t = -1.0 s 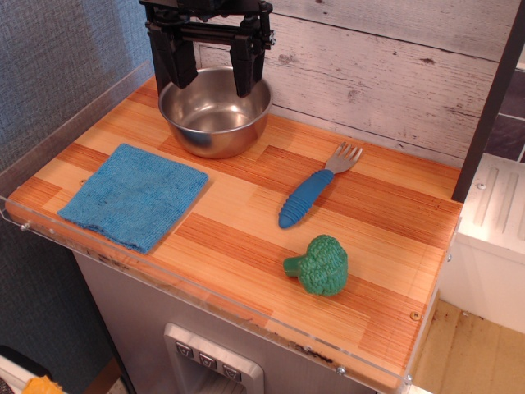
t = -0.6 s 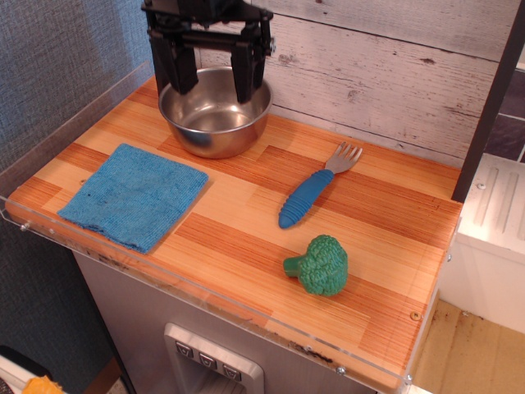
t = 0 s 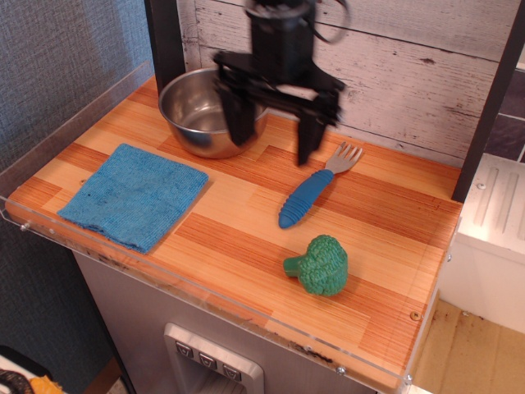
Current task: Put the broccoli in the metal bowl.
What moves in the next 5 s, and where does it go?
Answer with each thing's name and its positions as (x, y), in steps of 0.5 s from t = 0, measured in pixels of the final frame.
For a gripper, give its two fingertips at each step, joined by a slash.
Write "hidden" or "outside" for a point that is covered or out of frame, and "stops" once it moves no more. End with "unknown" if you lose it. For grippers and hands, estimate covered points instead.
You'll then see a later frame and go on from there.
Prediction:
green toy broccoli: (320, 265) (320, 265) (320, 265) (317, 262) (314, 259) (317, 227) (289, 117) (220, 71) (210, 91) (223, 121) (235, 120)
black robot gripper: (240, 144)/(302, 164) (264, 201)/(329, 229) (281, 234)/(344, 264) (284, 246)/(340, 276) (287, 259)/(336, 287) (292, 227)/(341, 253) (266, 124)/(313, 138) (198, 78)/(241, 87) (189, 96)/(229, 106) (205, 104)/(255, 115) (232, 74)/(294, 86)

